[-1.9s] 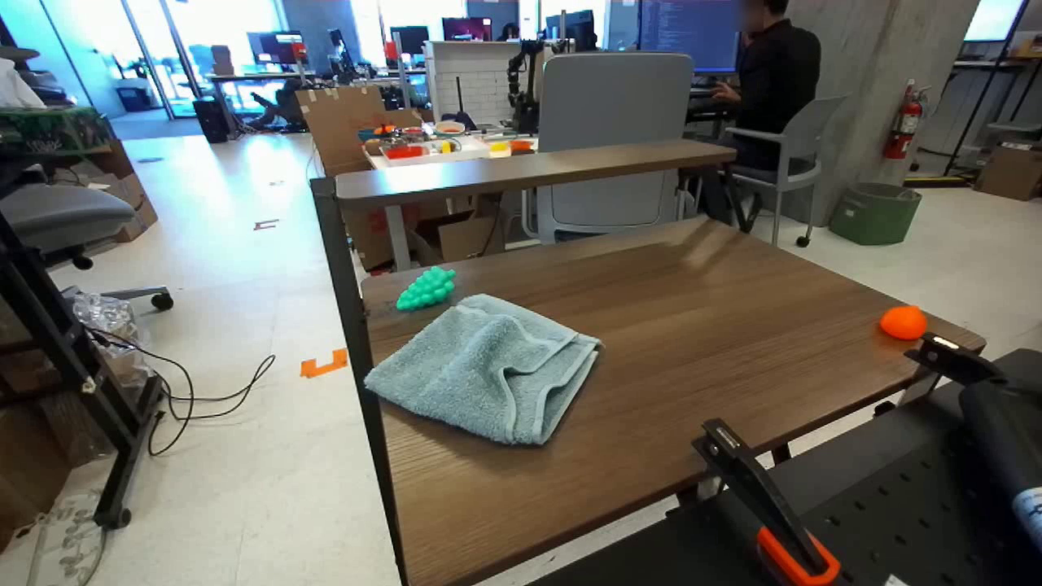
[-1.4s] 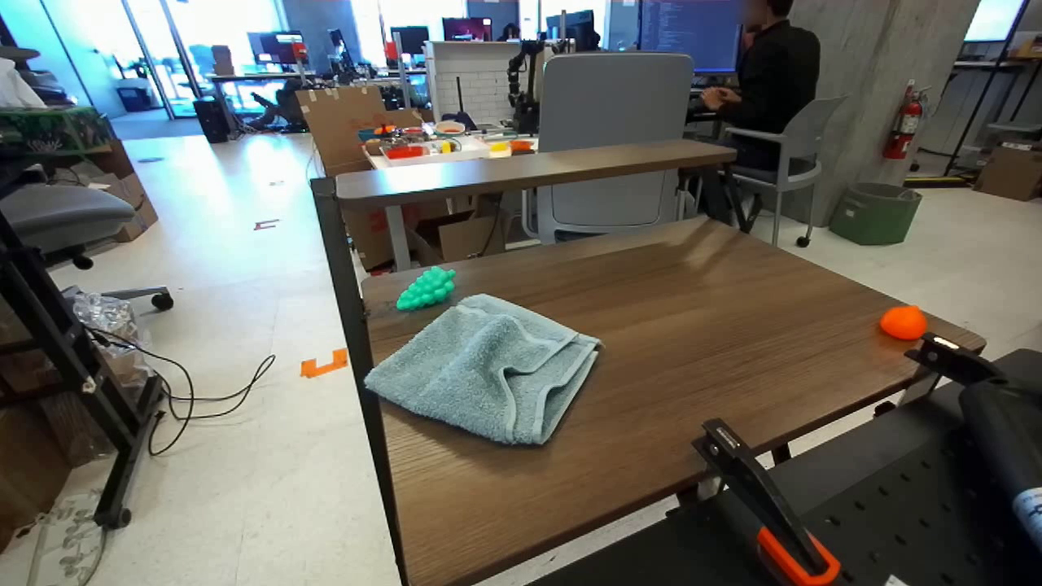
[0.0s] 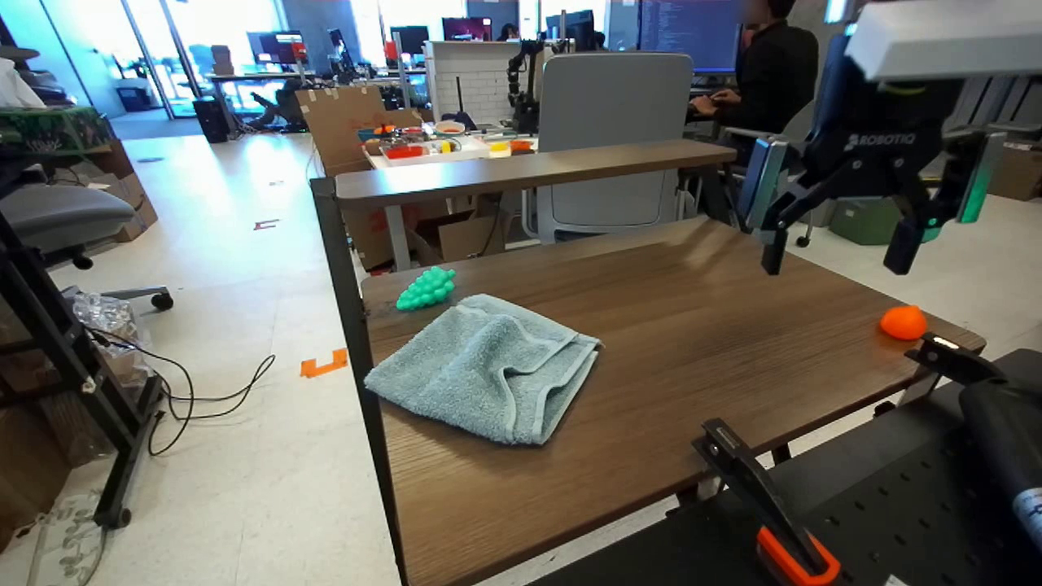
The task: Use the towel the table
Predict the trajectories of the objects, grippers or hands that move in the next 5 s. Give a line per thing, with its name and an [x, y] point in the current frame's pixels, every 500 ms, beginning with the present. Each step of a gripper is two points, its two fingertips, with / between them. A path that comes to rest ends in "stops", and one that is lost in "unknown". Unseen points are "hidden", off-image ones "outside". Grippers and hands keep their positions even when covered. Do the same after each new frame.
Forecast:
gripper: [890, 267]/[775, 269] [769, 312]/[675, 307] [765, 312]/[672, 307] [765, 312]/[672, 307] [765, 312]/[672, 307] [689, 290]/[602, 275] [511, 222]/[430, 177] [518, 254]/[440, 213] [509, 289]/[417, 262] [498, 344]/[409, 340] [531, 373]/[450, 372]

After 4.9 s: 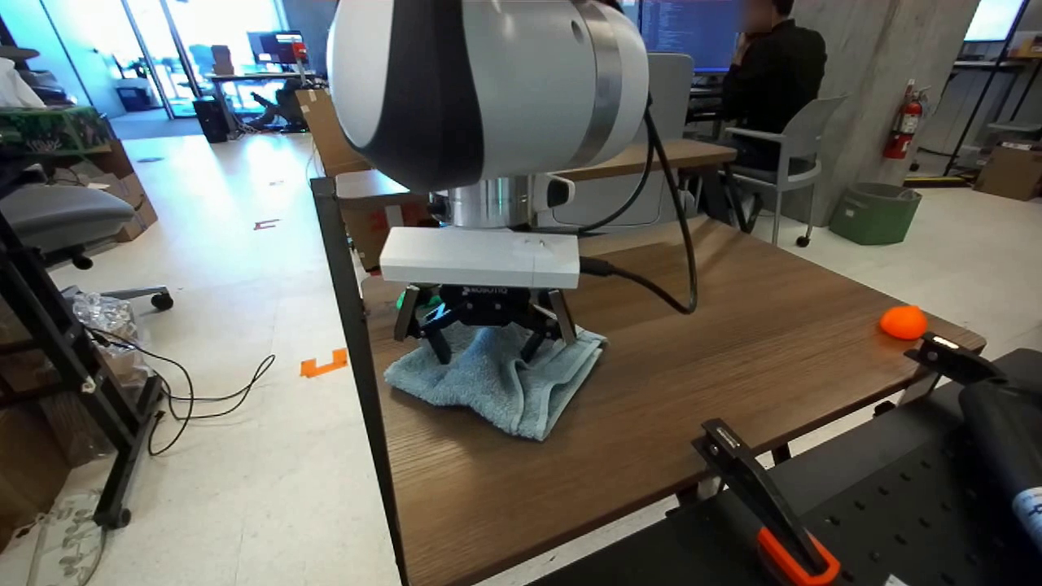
light blue towel: [497, 366] [521, 358] [562, 345] [576, 347] [554, 376] [647, 370] [684, 367] [695, 365] [725, 334] [753, 295] [754, 267]
gripper: [529, 371]/[447, 370] [531, 370]/[449, 369] [590, 350]/[517, 343] [611, 354]/[539, 346] [545, 397]/[461, 402] [640, 372]/[558, 388] [722, 355]/[639, 373] [720, 356]/[637, 375] [734, 337]/[656, 343] [767, 302]/[703, 288] [768, 284]/[716, 262]

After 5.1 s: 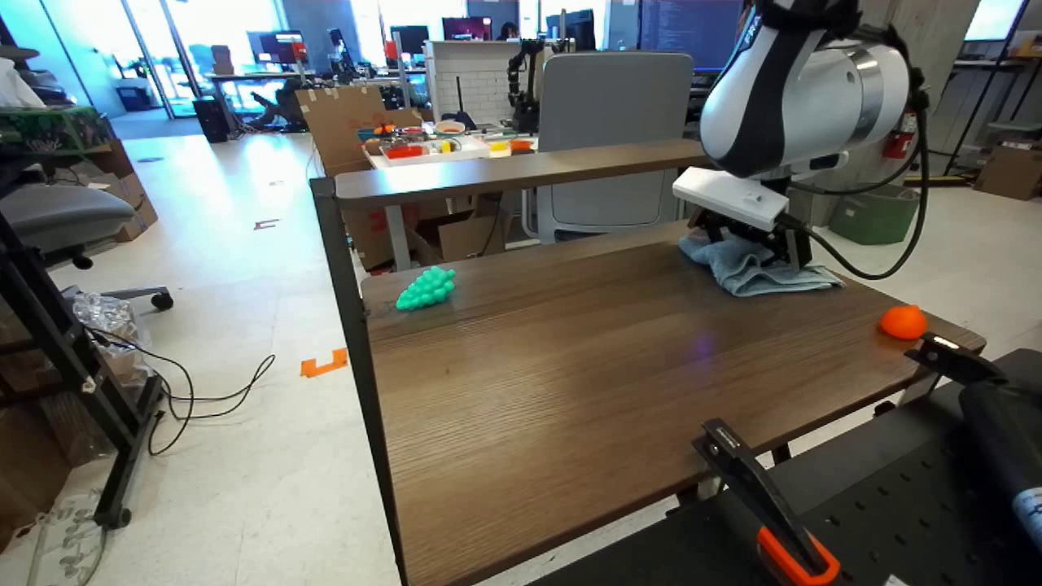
light blue towel: [754, 264] [718, 248] [643, 256] [521, 281] [599, 301] [651, 310] [654, 309] [654, 310] [652, 311] [630, 316] [595, 324]
gripper: [765, 280]/[714, 257] [728, 262]/[688, 231] [646, 268]/[606, 234] [521, 282]/[473, 244] [579, 319]/[521, 291] [731, 281]/[663, 269] [784, 277]/[720, 268] [753, 249]/[686, 241] [700, 283]/[633, 273] [657, 326]/[594, 308] [653, 326]/[590, 308]

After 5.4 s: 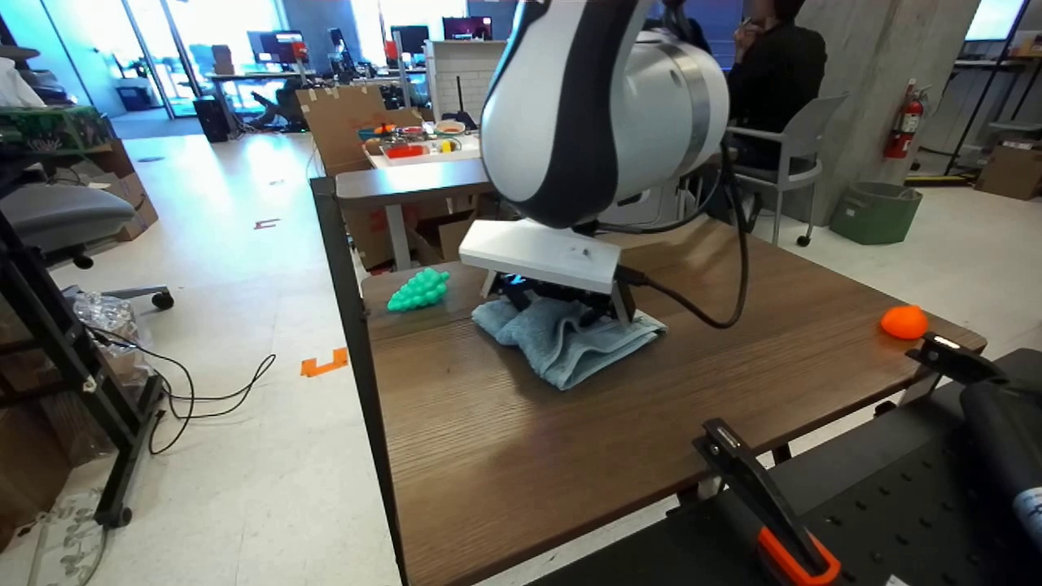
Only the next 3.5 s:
light blue towel: [567, 330] [515, 372] [592, 386] [713, 346] [729, 303] [716, 270] [624, 267] [563, 295]
gripper: [588, 342]/[522, 328] [525, 375]/[448, 371] [604, 398]/[517, 414] [739, 334]/[661, 340] [756, 310]/[690, 301] [740, 286]/[696, 265] [654, 285]/[617, 261] [575, 313]/[528, 289]

